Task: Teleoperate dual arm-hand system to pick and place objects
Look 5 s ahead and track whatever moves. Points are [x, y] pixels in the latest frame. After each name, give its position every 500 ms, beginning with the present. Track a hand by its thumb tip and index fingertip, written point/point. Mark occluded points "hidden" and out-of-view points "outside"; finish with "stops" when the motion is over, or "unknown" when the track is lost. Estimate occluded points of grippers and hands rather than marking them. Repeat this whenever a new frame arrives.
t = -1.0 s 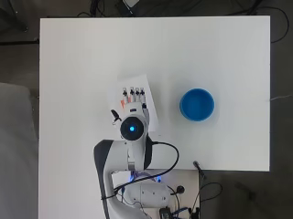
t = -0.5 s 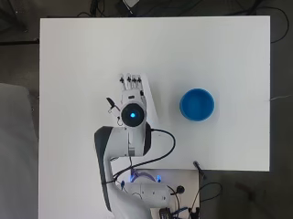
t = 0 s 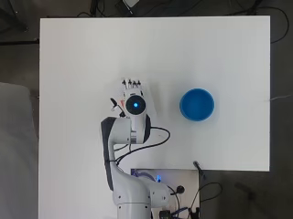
five-fingered robot hand: [111, 98]/[124, 78] [117, 105]/[130, 87] [111, 109]/[120, 91] [119, 99]/[129, 87] [113, 88]/[133, 62] [117, 104]/[134, 80] [120, 109]/[129, 89] [119, 101]/[123, 91] [126, 88]/[129, 78] [130, 79]/[134, 68] [123, 87]/[131, 71]

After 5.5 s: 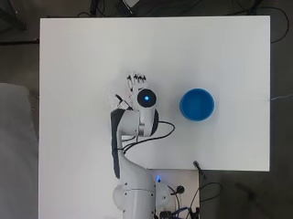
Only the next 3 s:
orange cube: [134, 97] [133, 99] [159, 76] [174, 94] [190, 111] [193, 104] hidden
five-fingered robot hand: [116, 94]/[129, 75] [123, 98]/[130, 88] [149, 72]/[158, 62] [165, 88]/[176, 80] [182, 104]/[193, 99] [185, 98]/[198, 92] [188, 94]/[202, 85]

